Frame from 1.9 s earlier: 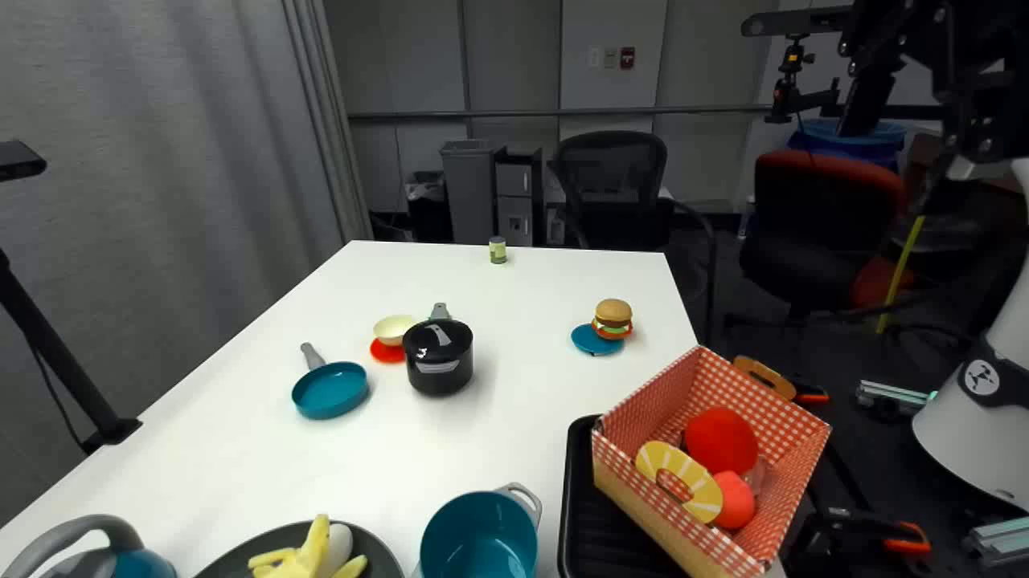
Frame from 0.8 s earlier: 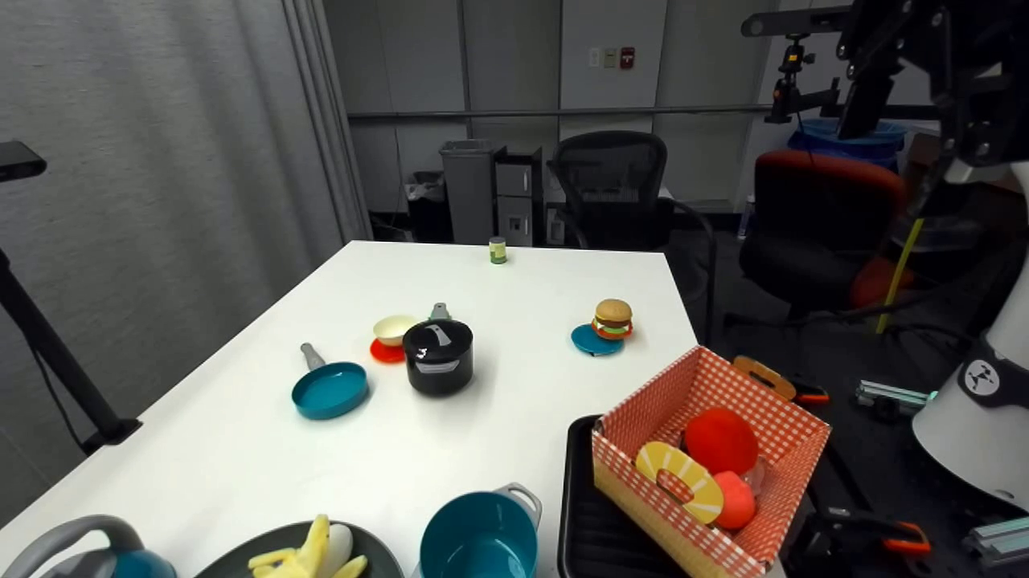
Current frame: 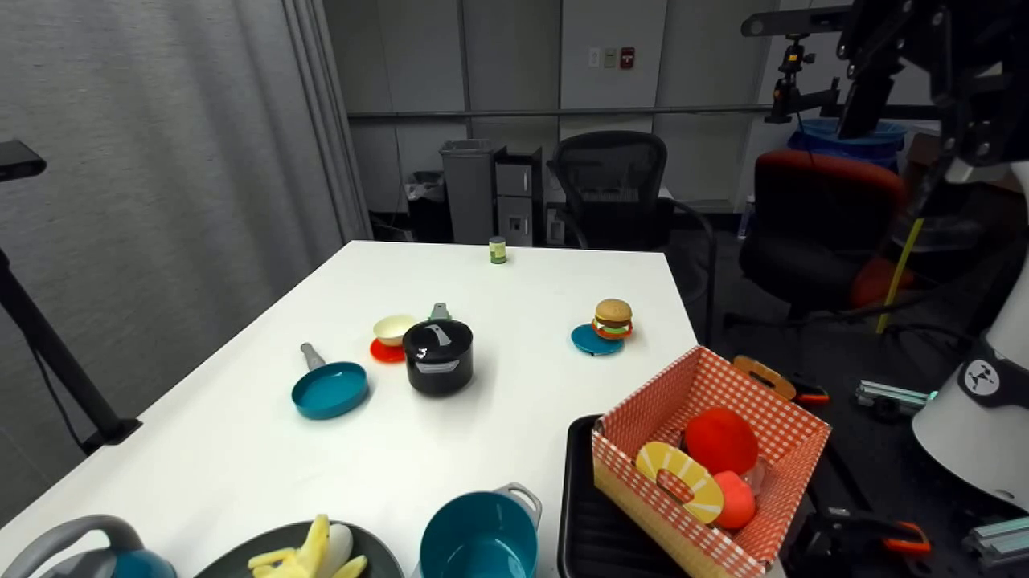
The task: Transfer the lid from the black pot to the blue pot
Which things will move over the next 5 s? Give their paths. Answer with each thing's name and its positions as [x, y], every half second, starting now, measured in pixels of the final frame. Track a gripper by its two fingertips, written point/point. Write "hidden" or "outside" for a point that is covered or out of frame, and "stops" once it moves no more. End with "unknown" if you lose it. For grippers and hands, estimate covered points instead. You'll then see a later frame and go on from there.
black two-finger gripper: [918, 212]/[847, 135] [903, 227]/[839, 149] [865, 281]/[807, 196] [774, 331]/[747, 248] [692, 365]/[696, 285] [643, 374]/[671, 296] [626, 377]/[667, 302] [610, 381]/[663, 309] [577, 371]/[639, 308] [531, 353]/[601, 304] [498, 347]/[577, 308]

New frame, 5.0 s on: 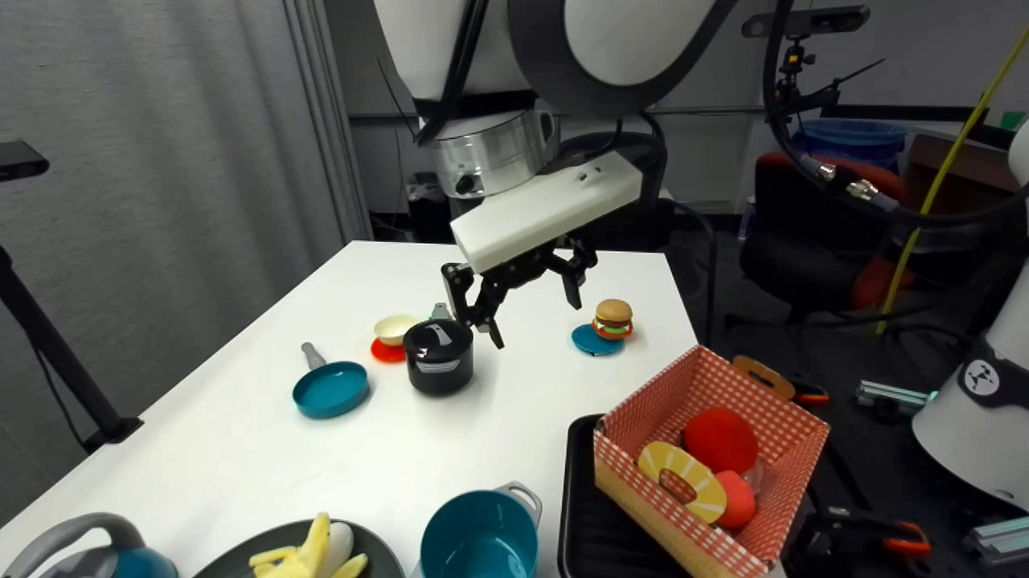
black two-finger gripper: [498, 347]/[577, 308] [482, 325]/[556, 297] [484, 328]/[556, 300] [457, 324]/[527, 300] [431, 320]/[498, 301] [407, 316]/[473, 304] [397, 323]/[461, 311] [404, 334]/[466, 323] [408, 334]/[469, 324] [409, 335]/[467, 326] [413, 333]/[449, 326]

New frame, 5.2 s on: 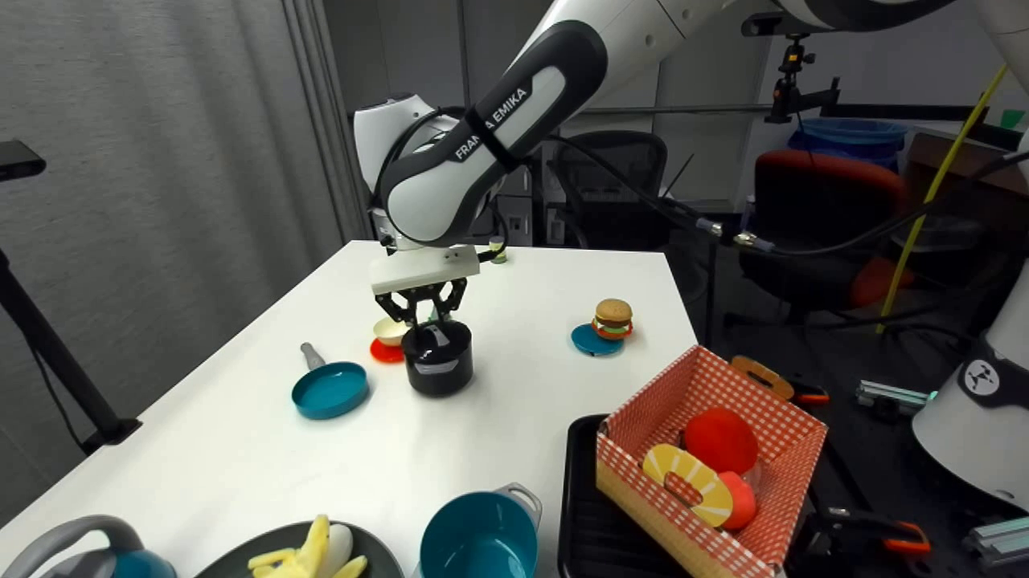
glass pot lid: [436, 339] [432, 340] [429, 339] [413, 340] [396, 341] [382, 344] [386, 355] [434, 388] [468, 406] [466, 409] [456, 418]
black two-finger gripper: [415, 332]/[442, 326] [423, 332]/[435, 329] [418, 329]/[431, 328] [402, 332]/[415, 329] [386, 335]/[400, 331] [372, 338]/[387, 333] [375, 348]/[391, 341] [423, 383]/[437, 374] [453, 402]/[468, 390] [451, 405]/[464, 394] [441, 415]/[454, 404]

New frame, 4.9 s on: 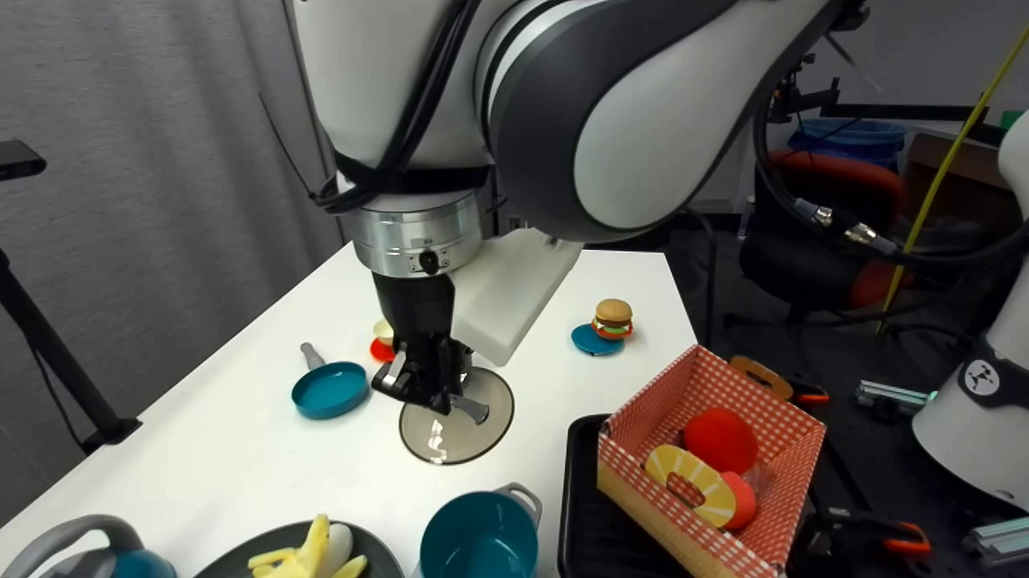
glass pot lid: [457, 416] [450, 435] [449, 454] [437, 442] [429, 453] [441, 475] [452, 476] [466, 491] [480, 506] [483, 516] [473, 521]
black two-finger gripper: [442, 413]/[455, 401] [434, 433]/[445, 419] [431, 451]/[441, 435] [421, 441]/[430, 424] [413, 450]/[421, 432] [425, 473]/[433, 456] [434, 475]/[442, 459] [447, 495]/[454, 479] [459, 516]/[466, 498] [461, 529]/[468, 511] [450, 533]/[458, 515]

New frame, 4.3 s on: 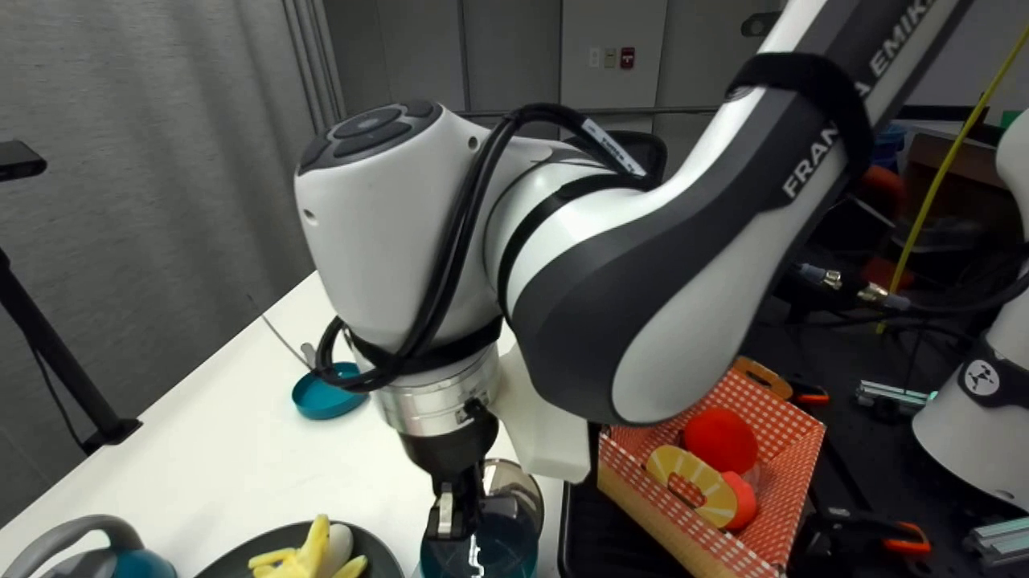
glass pot lid: [487, 514] [478, 519] [469, 524] [460, 528] stops
black two-finger gripper: [466, 527]/[473, 509] [455, 531]/[463, 513] [444, 535]/[453, 517] [433, 541]/[444, 519] [421, 562]/[446, 501] [412, 533]/[448, 450] [435, 453]/[472, 377] [502, 392]/[529, 330] [564, 362]/[579, 308] [597, 324]/[608, 280] [605, 305]/[616, 265]

